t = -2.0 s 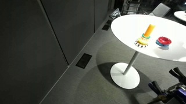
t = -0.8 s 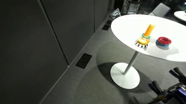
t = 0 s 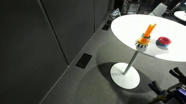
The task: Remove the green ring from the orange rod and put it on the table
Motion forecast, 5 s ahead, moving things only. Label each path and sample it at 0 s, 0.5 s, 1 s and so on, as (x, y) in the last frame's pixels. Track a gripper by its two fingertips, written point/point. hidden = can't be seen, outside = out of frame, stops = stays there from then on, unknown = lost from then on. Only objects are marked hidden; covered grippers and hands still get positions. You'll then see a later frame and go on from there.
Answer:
gripper: (169, 14)/(163, 17) (163, 19)/(158, 22) (162, 21)/(157, 24) (158, 26)/(152, 29) (151, 31)/(146, 34) (151, 30)/(145, 33) (151, 29)/(144, 32) (153, 28)/(147, 32) (156, 31)/(150, 34) (155, 34)/(149, 37) (153, 34)/(146, 37)

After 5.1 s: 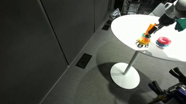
green ring: (146, 36) (146, 36) (146, 35) (145, 35) (144, 34) (146, 29) (148, 23) (151, 18) (156, 15) (163, 20) (165, 29)
orange rod stacking toy with striped base: (145, 38) (145, 37) (145, 37) (144, 37) (143, 36) (143, 36) stops
gripper: (152, 34)/(146, 37) (151, 34)/(145, 37) (149, 35)/(143, 38) (147, 35)/(143, 37) (146, 35)/(143, 37) (148, 31)/(144, 33) (150, 24)/(146, 26) (153, 18)/(148, 20) (159, 16)/(154, 18) (167, 20)/(161, 22) (170, 30)/(165, 32)

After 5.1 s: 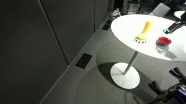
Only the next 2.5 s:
green ring: (166, 31) (166, 36) (164, 39) stops
gripper: (171, 32)/(165, 34) (170, 37)/(165, 38) (170, 36)/(164, 39) (170, 34)/(164, 36) (173, 28)/(167, 29) (178, 17)/(170, 19)

